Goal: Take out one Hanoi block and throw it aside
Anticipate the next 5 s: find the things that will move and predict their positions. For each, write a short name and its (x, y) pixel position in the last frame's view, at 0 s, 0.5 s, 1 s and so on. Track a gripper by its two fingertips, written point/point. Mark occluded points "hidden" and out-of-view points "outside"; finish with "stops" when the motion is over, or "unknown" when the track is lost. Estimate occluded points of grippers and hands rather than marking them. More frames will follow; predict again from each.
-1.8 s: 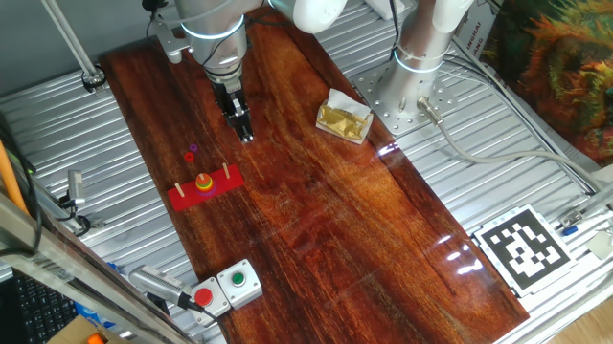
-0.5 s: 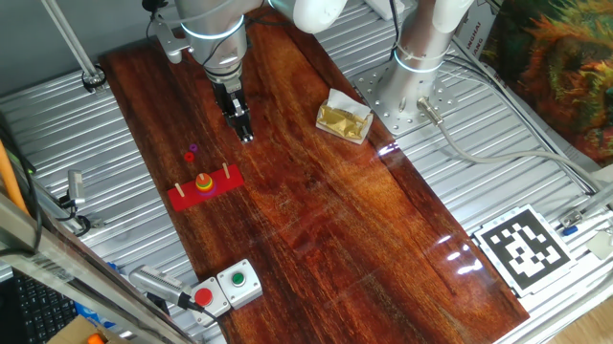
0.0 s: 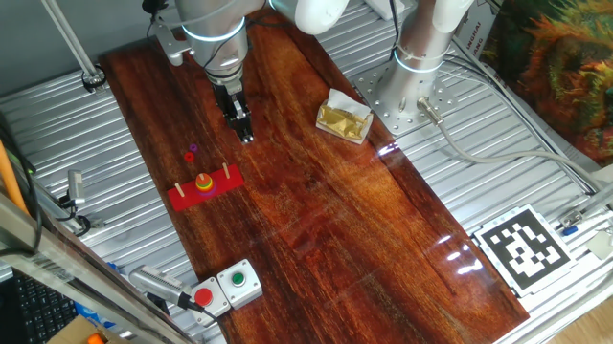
black two-finger gripper: (247, 142)/(244, 138) (244, 136)/(239, 130) (240, 133)/(234, 125) (233, 141)/(225, 130) (221, 153)/(212, 141) (204, 171)/(194, 158) (199, 170)/(191, 157) (195, 170)/(187, 156) (194, 172)/(186, 158) (198, 178)/(188, 163) (201, 183)/(192, 168)

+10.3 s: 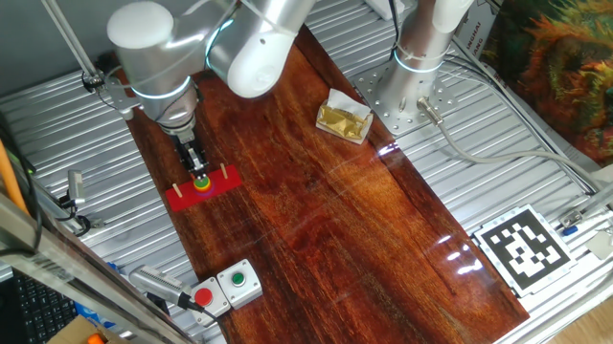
orange Hanoi ring: (197, 172) (196, 168) (194, 161) (193, 151) (194, 148) (194, 149) (196, 151) (200, 161) stops
black two-finger gripper: (200, 177)/(195, 169) (199, 172)/(194, 165) (197, 164)/(193, 157) (197, 153)/(191, 147) (198, 149)/(192, 144) (199, 150)/(193, 144) (201, 150)/(192, 143) (202, 152)/(191, 140) stops

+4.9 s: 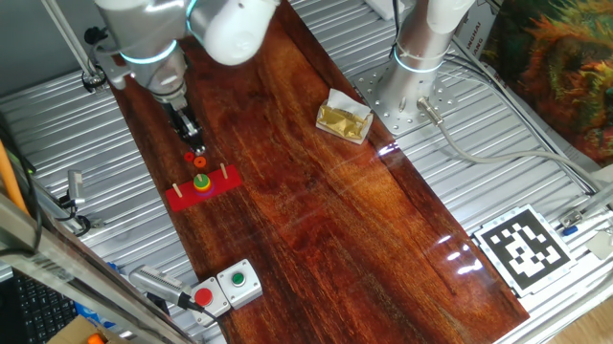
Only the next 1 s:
black two-finger gripper: (201, 153)/(191, 140) (216, 167)/(207, 155) (221, 166)/(210, 154)

